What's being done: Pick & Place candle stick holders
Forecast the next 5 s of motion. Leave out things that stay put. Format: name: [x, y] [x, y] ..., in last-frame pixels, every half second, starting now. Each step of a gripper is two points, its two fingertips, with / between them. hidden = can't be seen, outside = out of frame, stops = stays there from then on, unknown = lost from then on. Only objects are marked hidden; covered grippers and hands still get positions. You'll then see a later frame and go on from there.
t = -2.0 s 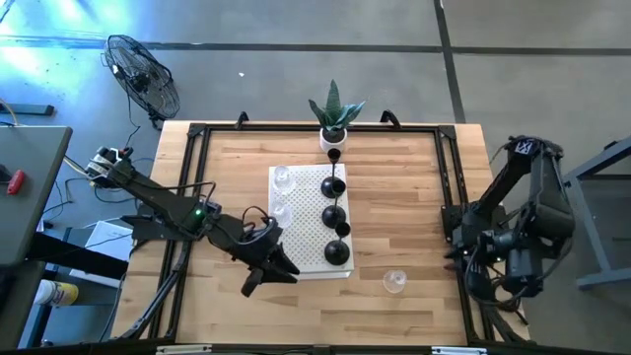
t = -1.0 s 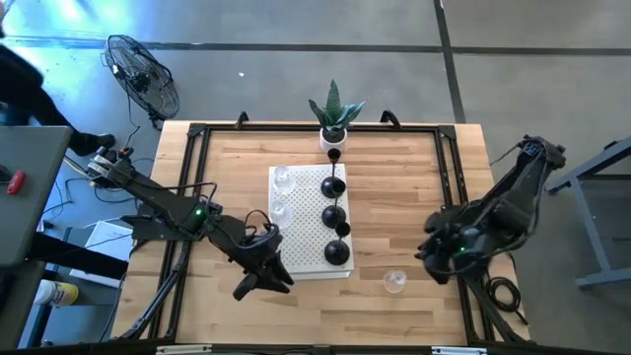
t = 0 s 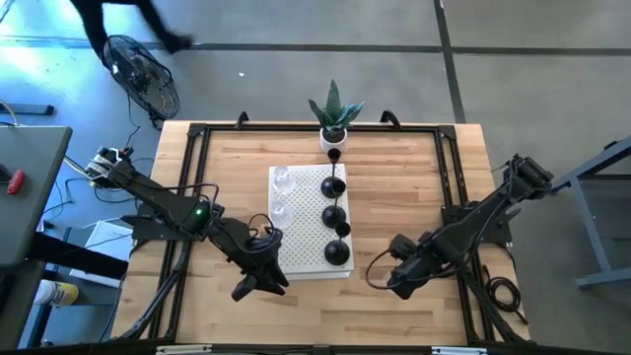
clear glass candle holder: hidden hidden hidden hidden hidden [390, 290] [388, 271] [375, 269] [369, 277] [357, 293] [339, 306]
robot's left gripper: [288, 287]/[284, 294] [288, 287]/[284, 294] [286, 285]/[283, 293] [291, 278]/[288, 286] [294, 273]/[291, 281] [295, 270]/[293, 279] [295, 269]/[293, 278] [304, 249]/[303, 259] [307, 273]/[302, 283] [319, 277]/[315, 287] [314, 289]/[309, 298]
robot's right gripper: [403, 274]/[408, 269] [400, 277]/[405, 271] [401, 277]/[406, 272] [402, 282]/[406, 276] [393, 292]/[397, 287] [394, 288]/[395, 286] [400, 271]/[401, 269] [388, 267]/[388, 266] [384, 271]/[384, 269] [371, 285]/[371, 283] [352, 300]/[352, 298]

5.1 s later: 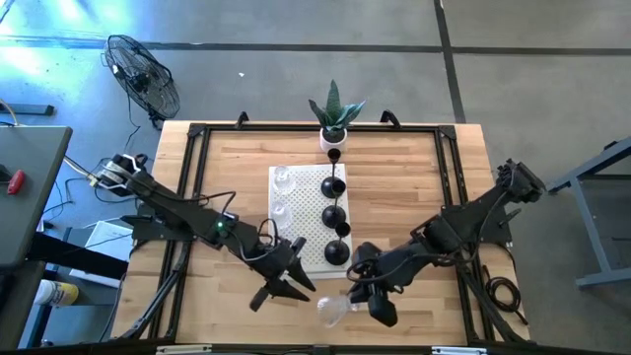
clear glass candle holder: [335, 309] [332, 308] [334, 310] [339, 315] [345, 320] stops
robot's left gripper: [315, 291]/[310, 300] [325, 288]/[320, 297] [336, 306]/[331, 315] [345, 291]/[341, 300] [340, 298]/[337, 308] [339, 310]/[337, 320] [350, 315]/[347, 328] [352, 305]/[350, 326] [362, 305]/[360, 325] [364, 303]/[363, 322] [364, 303]/[363, 319]
robot's right gripper: [349, 301]/[349, 299] [346, 298]/[345, 296] [346, 298]/[346, 296] [352, 308]/[352, 306] [360, 313]/[359, 310] [360, 313]/[359, 311] [360, 313]/[359, 311] [360, 314]/[359, 312] [359, 313]/[358, 310] [359, 312]/[358, 309] [356, 308]/[355, 304]

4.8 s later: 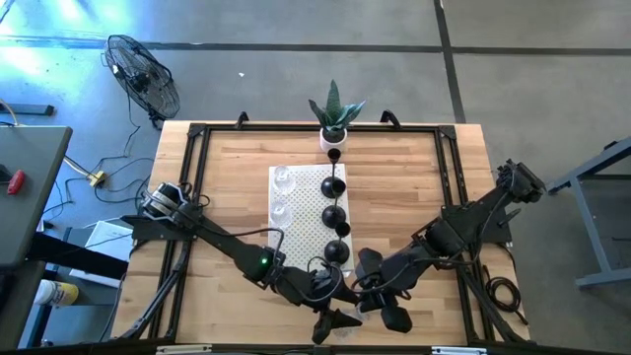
clear glass candle holder: [347, 321] [346, 314] [352, 303] [351, 303] [345, 305] [319, 283] [283, 253] [248, 229] [244, 238] [258, 269] [278, 261]
robot's left gripper: [364, 301]/[363, 321] [363, 305]/[363, 316] [364, 302]/[364, 313] [364, 299]/[364, 308] [360, 303]/[360, 313] [332, 282]/[334, 294] [281, 245]/[287, 255] [251, 212]/[256, 222] [253, 227]/[257, 234] [271, 258]/[273, 269] [289, 259]/[288, 269]
robot's right gripper: [359, 312]/[358, 308] [356, 307]/[354, 303] [363, 303]/[361, 297] [384, 304]/[381, 297] [411, 282]/[409, 275] [414, 277]/[413, 270] [417, 276]/[416, 269] [419, 275]/[418, 268] [410, 288]/[409, 282] [402, 278]/[401, 272] [399, 286]/[398, 280]

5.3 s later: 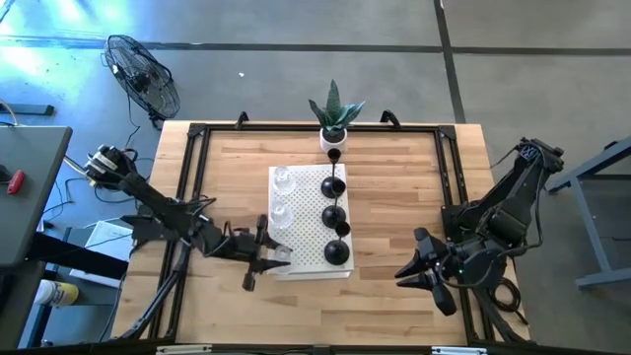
robot's left gripper: [293, 253]/[291, 263] [295, 250]/[293, 259] [297, 244]/[292, 260] [293, 246]/[288, 262] [289, 245]/[284, 260] [288, 243]/[282, 259] [281, 237]/[275, 253] [264, 227]/[257, 242] [251, 209]/[247, 225] [242, 196]/[240, 210] [233, 189]/[233, 194]
robot's right gripper: [398, 285]/[397, 279] [395, 280]/[394, 274] [391, 275]/[390, 269] [391, 275]/[390, 269] [392, 278]/[391, 272] [392, 278]/[391, 272] [390, 274]/[390, 268] [384, 270]/[383, 264] [367, 247]/[365, 243] [354, 202]/[354, 200] [381, 184]/[381, 184]

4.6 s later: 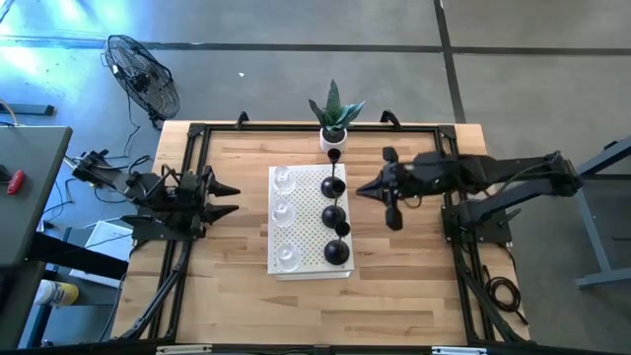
robot's left gripper: [241, 194]/[240, 208] [231, 189]/[231, 190] [230, 190]/[230, 190] [218, 184]/[218, 184] [215, 189]/[215, 189] [232, 209]/[232, 209] [240, 217]/[240, 217] [241, 225]/[241, 225] stops
robot's right gripper: [355, 195]/[355, 194] [388, 183]/[388, 183] [406, 186]/[406, 186] [447, 181]/[447, 181] [436, 192]/[436, 192] [411, 201]/[411, 201] [408, 203]/[408, 203] [401, 197]/[401, 197] stops

